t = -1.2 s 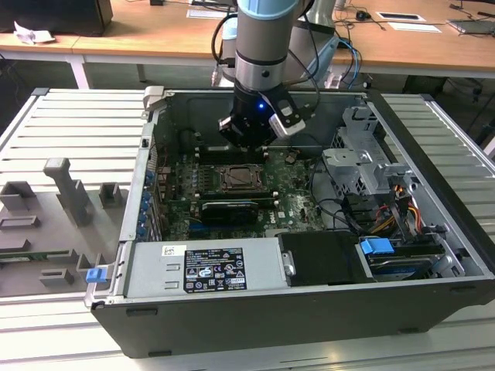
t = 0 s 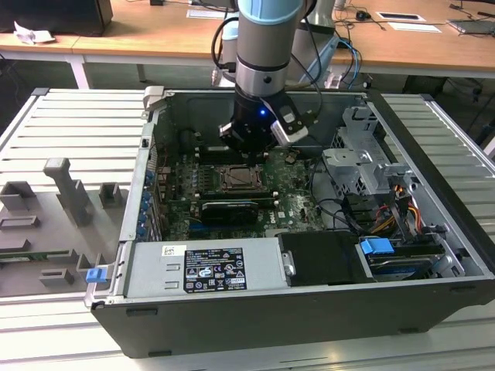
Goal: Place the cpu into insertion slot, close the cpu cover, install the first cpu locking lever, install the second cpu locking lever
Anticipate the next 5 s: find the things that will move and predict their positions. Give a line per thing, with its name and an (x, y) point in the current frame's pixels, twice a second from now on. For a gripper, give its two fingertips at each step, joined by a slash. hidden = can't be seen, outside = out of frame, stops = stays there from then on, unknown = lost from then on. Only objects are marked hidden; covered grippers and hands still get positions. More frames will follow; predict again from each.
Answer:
gripper: (251, 168)/(251, 168) (252, 171)/(251, 171) (252, 173)/(252, 173) (252, 171)/(252, 171) (253, 174)/(252, 174) (253, 177)/(253, 177) (253, 179)/(253, 179) (253, 181)/(253, 181) (248, 184)/(248, 184) (244, 186)/(243, 186) (238, 187)/(238, 187)

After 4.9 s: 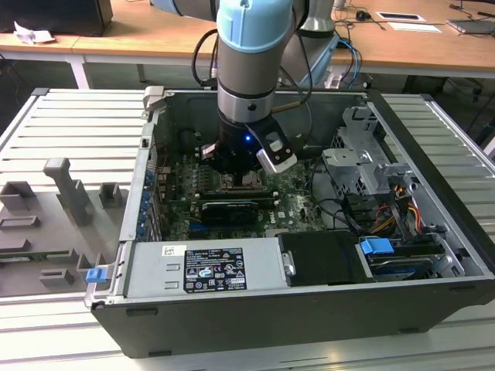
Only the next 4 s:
gripper: (238, 186)/(238, 186) (234, 190)/(233, 190) (230, 190)/(229, 190) (225, 194)/(225, 194) (223, 194)/(222, 195) (222, 194)/(222, 194) (221, 194)/(221, 194) stops

